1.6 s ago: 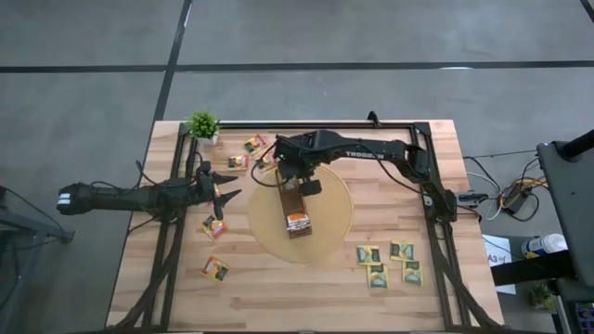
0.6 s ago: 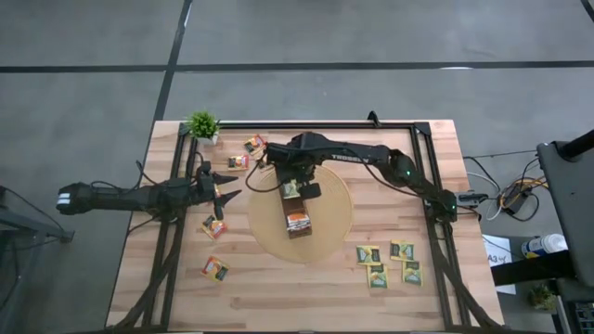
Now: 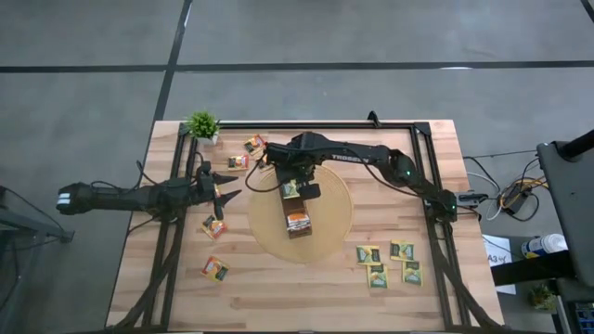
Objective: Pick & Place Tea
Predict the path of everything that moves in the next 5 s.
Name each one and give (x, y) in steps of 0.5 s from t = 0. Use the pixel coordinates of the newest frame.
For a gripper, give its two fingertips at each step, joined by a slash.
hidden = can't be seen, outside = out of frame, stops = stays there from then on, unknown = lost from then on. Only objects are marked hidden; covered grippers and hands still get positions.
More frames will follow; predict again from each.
green tea bag: (292, 189) (292, 189) (292, 189) (292, 189) (292, 189) (292, 189) (292, 189) (291, 188) (292, 188) (297, 187) (304, 188)
robot's right gripper: (302, 177)/(302, 177) (303, 188)/(303, 188) (307, 184)/(307, 184) (307, 210)/(307, 210) (310, 240)/(306, 232) (311, 244)/(307, 233) (310, 235)/(307, 224) (307, 238)/(305, 228) (307, 234)/(307, 230) (305, 234)/(305, 234) (313, 239)/(313, 239)

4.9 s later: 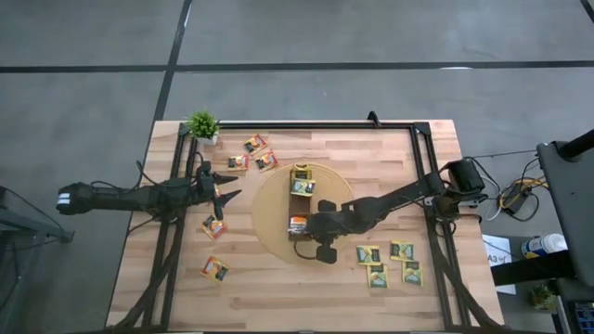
brown wooden tea box: (301, 204) (310, 206) (319, 208) stops
green tea bag: (303, 187) (312, 190) (321, 192) stops
robot's right gripper: (311, 238)/(311, 237) (325, 236)/(325, 236) (330, 243)/(330, 242) (334, 248)/(332, 243) (338, 225)/(340, 214) (332, 204)/(340, 200) (334, 196)/(342, 194) (332, 190)/(339, 188) (328, 195)/(334, 193) (330, 191)/(330, 191) (330, 183)/(330, 183)

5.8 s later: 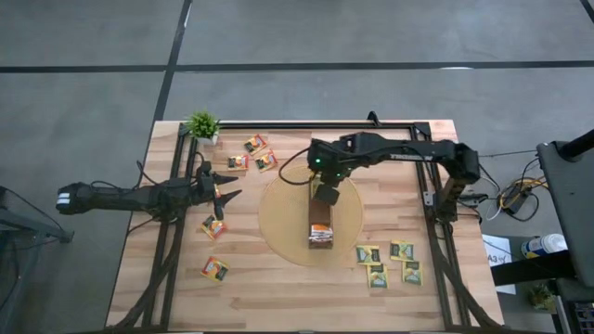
robot's right gripper: (324, 180)/(324, 180) (321, 185)/(321, 185) (320, 182)/(320, 182) (321, 180)/(321, 180) (323, 181)/(323, 181) (319, 184)/(320, 180) (317, 185)/(317, 185) (323, 193)/(323, 193) (321, 195)/(321, 195) (317, 179)/(317, 179) (319, 204)/(319, 204)

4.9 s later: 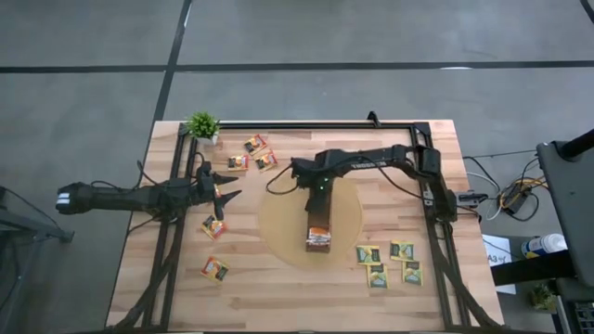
robot's right gripper: (318, 200)/(318, 200) (318, 196)/(318, 196) (319, 180)/(319, 180) (322, 205)/(322, 205) (319, 187)/(319, 187) (323, 191)/(323, 191) (323, 197)/(323, 197) (318, 187)/(318, 187) (324, 206)/(324, 206) (320, 194)/(320, 194) (328, 201)/(328, 201)

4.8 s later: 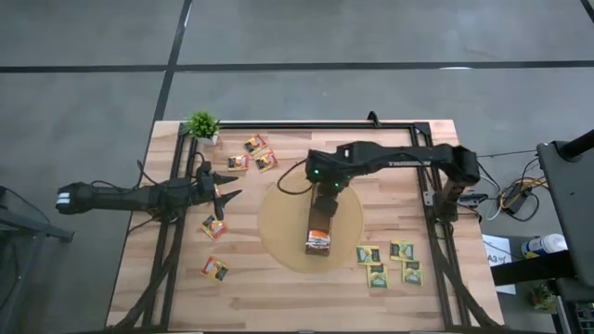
robot's right gripper: (322, 194)/(322, 194) (348, 220)/(348, 220) (369, 232)/(369, 231) (377, 245)/(377, 245) (376, 250)/(376, 250) (378, 251)/(378, 251) (377, 259)/(381, 255) (371, 253)/(378, 243) (368, 265)/(372, 256) (372, 258)/(372, 257) (363, 250)/(363, 250)

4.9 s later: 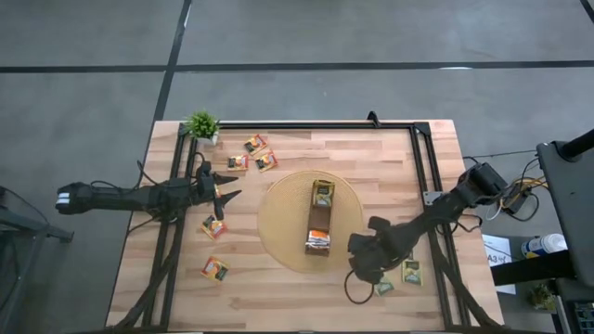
robot's right gripper: (366, 251)/(366, 251) (351, 248)/(351, 248) (346, 240)/(346, 240) (343, 232)/(343, 232) (343, 238)/(343, 238) (362, 267)/(366, 263) (376, 263)/(386, 257) (370, 266)/(380, 263) (370, 264)/(379, 262) (379, 261)/(379, 261) (377, 250)/(377, 250)

